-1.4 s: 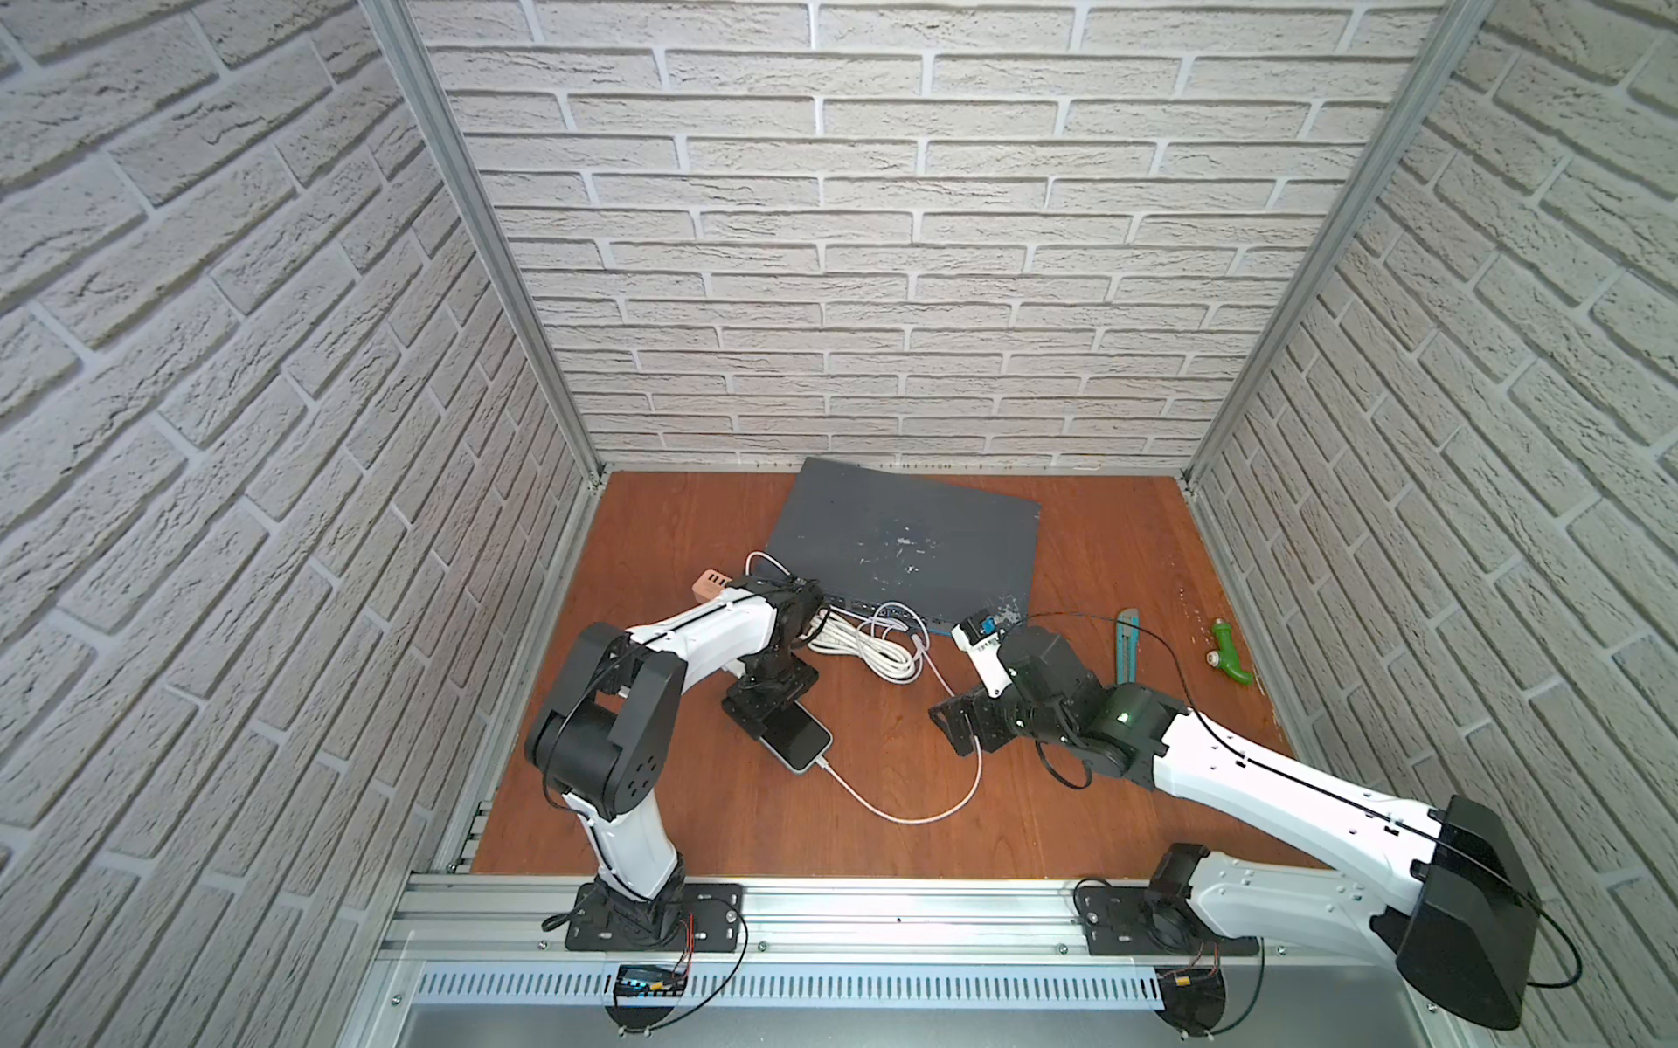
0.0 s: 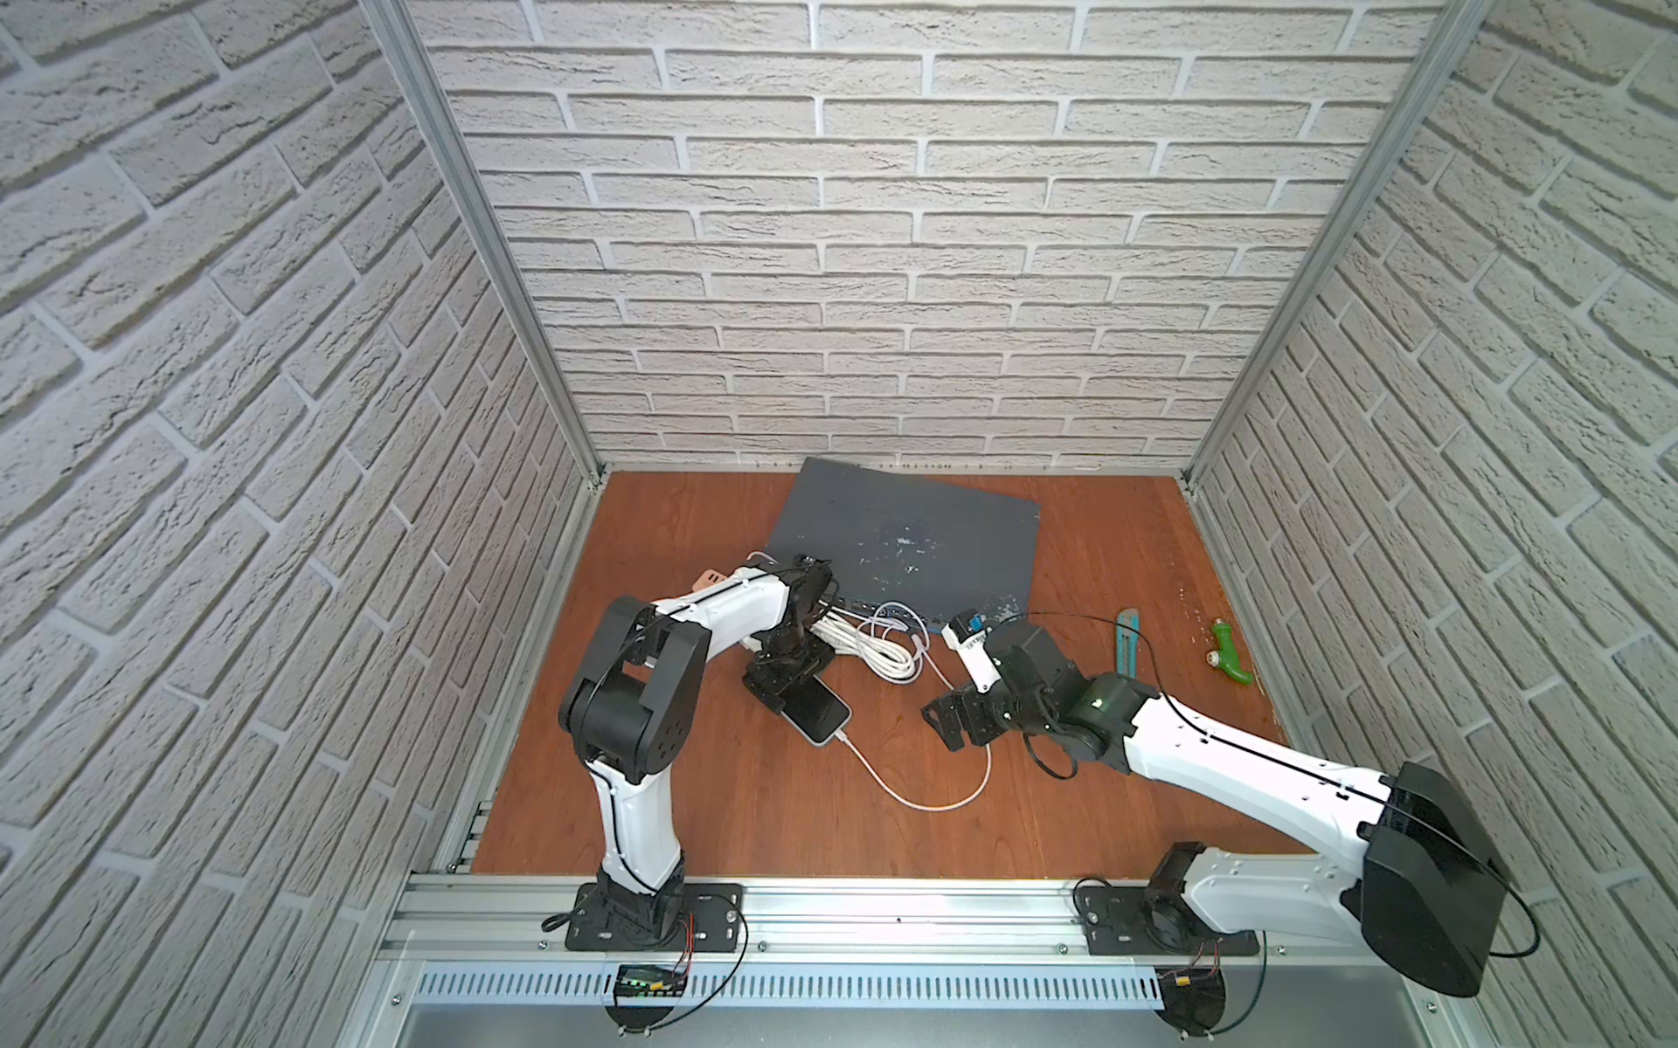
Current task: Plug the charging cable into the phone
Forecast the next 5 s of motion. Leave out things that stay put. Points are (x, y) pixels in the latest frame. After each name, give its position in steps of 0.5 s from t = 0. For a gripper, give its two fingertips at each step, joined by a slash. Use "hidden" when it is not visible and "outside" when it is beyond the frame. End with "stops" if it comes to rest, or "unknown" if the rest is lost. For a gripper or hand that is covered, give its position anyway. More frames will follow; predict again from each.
left gripper: (768, 705)/(813, 668) (763, 718)/(823, 665) (766, 715)/(834, 663) (729, 715)/(802, 660) (722, 663)/(786, 641) (715, 610)/(769, 622) (617, 667)/(698, 631) (601, 663)/(694, 613) (617, 635)/(708, 611) stops
right gripper: (949, 747)/(926, 707) (944, 757)/(918, 720) (954, 747)/(926, 707) (999, 692)/(981, 650) (1038, 679)/(1032, 639) (1078, 665)/(1083, 628) (1073, 661)/(1079, 622) stops

